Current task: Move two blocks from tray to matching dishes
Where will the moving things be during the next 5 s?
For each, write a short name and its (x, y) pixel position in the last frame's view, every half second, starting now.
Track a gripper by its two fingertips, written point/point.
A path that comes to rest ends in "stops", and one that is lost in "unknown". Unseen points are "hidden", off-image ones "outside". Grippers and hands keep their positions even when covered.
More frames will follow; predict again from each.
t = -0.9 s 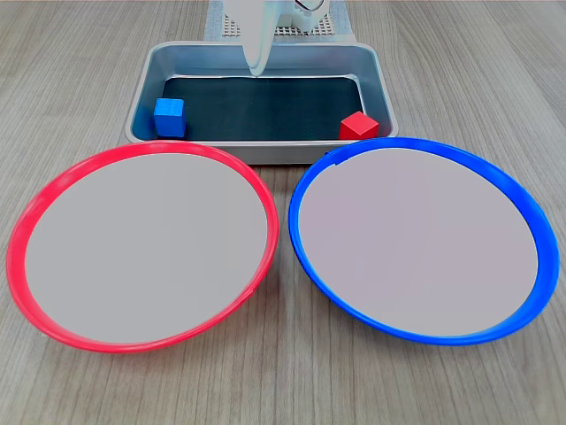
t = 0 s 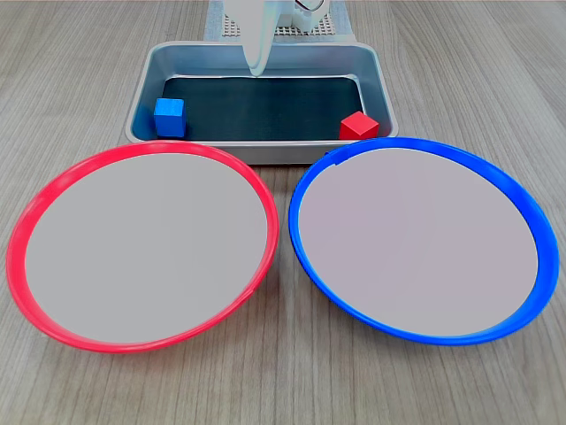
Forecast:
blue cube: (170, 118) (170, 118) (170, 118) (170, 118) (210, 104) (233, 100) (233, 100) (233, 100) (396, 151) (447, 209) (361, 259)
white robot gripper: (256, 74)/(254, 67) (225, 79)/(223, 76) (193, 84)/(191, 85) (165, 95)/(163, 101) (164, 110)/(162, 117) (228, 35)/(247, 45) (189, 81)/(243, 94) (210, 105)/(250, 111) (371, 158)/(420, 166) (417, 180)/(465, 186) (325, 92)/(342, 95)

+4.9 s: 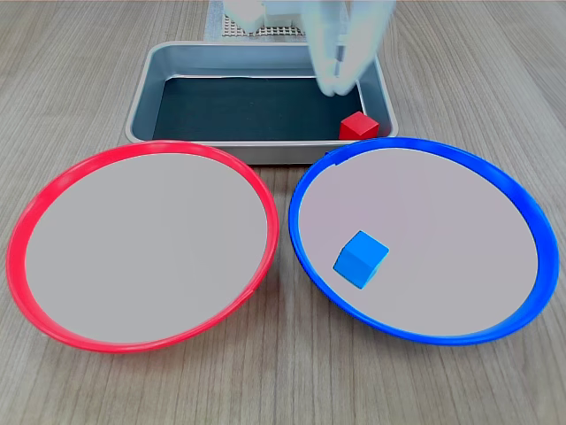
red cube: (358, 129) (358, 129) (358, 129) (356, 129) (331, 116) (224, 19) (187, 170) (165, 260) stops
white robot gripper: (329, 94)/(341, 93) (309, 82)/(347, 104) (335, 113)/(378, 135) (331, 118)/(371, 138) (318, 107)/(345, 124) (217, 8)/(234, 23) (181, 114)/(186, 135) (205, 113)/(203, 125) (271, 38)/(270, 31) (268, 72)/(266, 64) (269, 75)/(266, 67)

